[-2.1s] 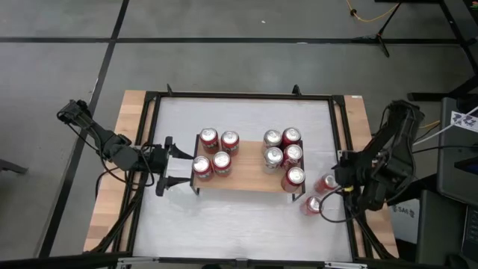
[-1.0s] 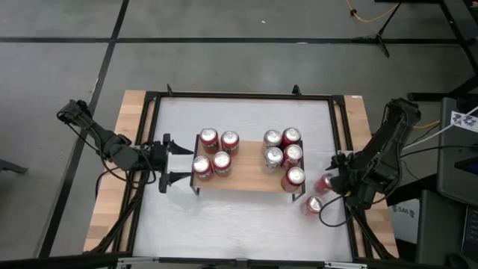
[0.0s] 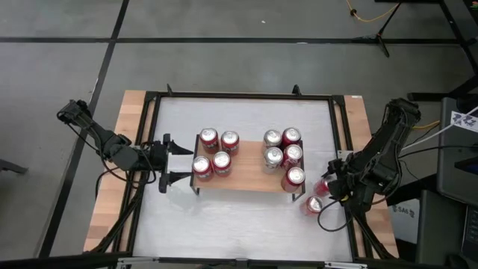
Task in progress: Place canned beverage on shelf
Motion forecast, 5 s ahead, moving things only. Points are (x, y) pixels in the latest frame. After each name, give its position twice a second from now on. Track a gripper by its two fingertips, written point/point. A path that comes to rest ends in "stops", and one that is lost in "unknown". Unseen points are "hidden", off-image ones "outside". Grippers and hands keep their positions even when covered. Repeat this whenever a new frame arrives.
red soda can: (325, 186) (325, 186) (325, 187) (325, 188) (326, 188) (330, 190) (338, 197) (341, 203) (338, 210) (307, 200) (276, 190)
robot's right gripper: (329, 197)/(322, 178) (328, 197)/(322, 178) (329, 198)/(323, 178) (328, 196)/(322, 179) (326, 195)/(324, 179) (327, 195)/(328, 179) (335, 202)/(335, 185) (341, 206)/(338, 188) (338, 215)/(335, 196) (318, 228)/(313, 205) (274, 209)/(272, 187)

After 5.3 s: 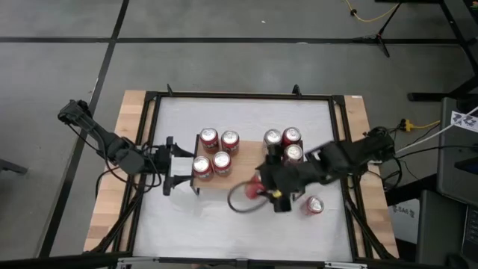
red soda can: (258, 185) (248, 164) (248, 154) (249, 146) stops
robot's left gripper: (196, 156)/(196, 176) (199, 159)/(200, 179) (198, 160)/(197, 180) (193, 163)/(190, 184) stops
robot's right gripper: (259, 192)/(257, 171) (246, 168)/(247, 149) (243, 157)/(245, 140) (244, 148)/(248, 131) (247, 149)/(250, 132) (247, 149)/(250, 133) (246, 149)/(250, 133) (246, 149)/(250, 133) (246, 151)/(249, 131) (243, 150)/(247, 130) (246, 146)/(251, 125)

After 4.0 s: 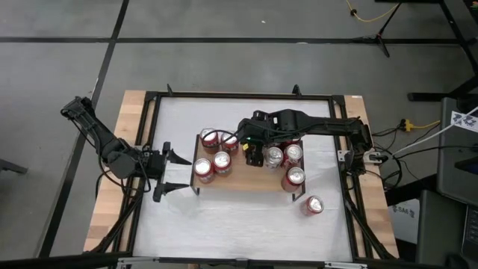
robot's right gripper: (246, 151)/(249, 131) (243, 150)/(247, 130) (246, 146)/(251, 125) (267, 157)/(270, 134) (294, 205)/(291, 177) (314, 230)/(311, 205) (320, 217)/(320, 194) (317, 215)/(316, 194) (314, 218)/(313, 198) (311, 216)/(311, 197) (309, 213)/(312, 199)

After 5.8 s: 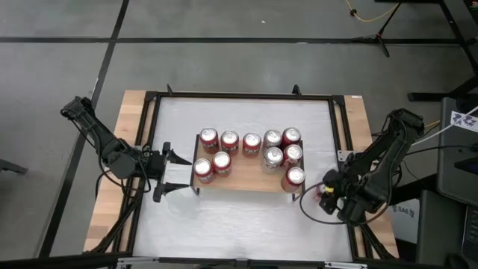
robot's right gripper: (319, 194)/(327, 183) (315, 187)/(325, 177) (313, 189)/(323, 179) (313, 189)/(323, 179) (314, 191)/(326, 179) (319, 195)/(331, 182) (327, 198)/(334, 180) (328, 194)/(327, 175) (327, 195)/(321, 176) stops

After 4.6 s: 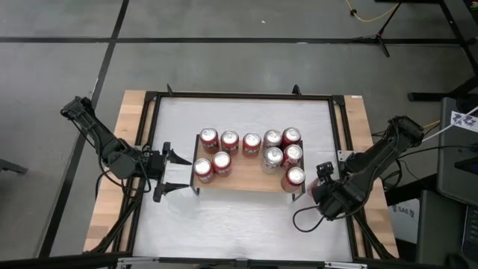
red soda can: (318, 188) (318, 188) (319, 191) (320, 199) (319, 214) (312, 228) (294, 219) (272, 197) (251, 175) (248, 169) (245, 165)
robot's right gripper: (325, 195)/(319, 177) (324, 195)/(319, 177) (323, 199)/(318, 183) (321, 200)/(323, 184) (322, 216)/(324, 200) (318, 233)/(319, 216) (300, 239)/(299, 219) (271, 208)/(271, 187) (256, 179)/(257, 160) (251, 171)/(250, 153) (250, 170)/(249, 152)

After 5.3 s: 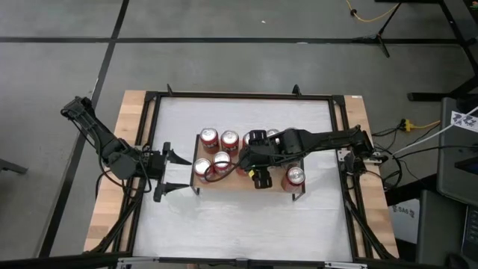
robot's right gripper: (249, 170)/(248, 152) (249, 170)/(248, 152) (249, 173)/(248, 151) (248, 169)/(247, 146) (270, 170)/(272, 145) (284, 164)/(293, 141) (298, 159)/(310, 140) (291, 162)/(303, 144) (288, 160)/(302, 143) stops

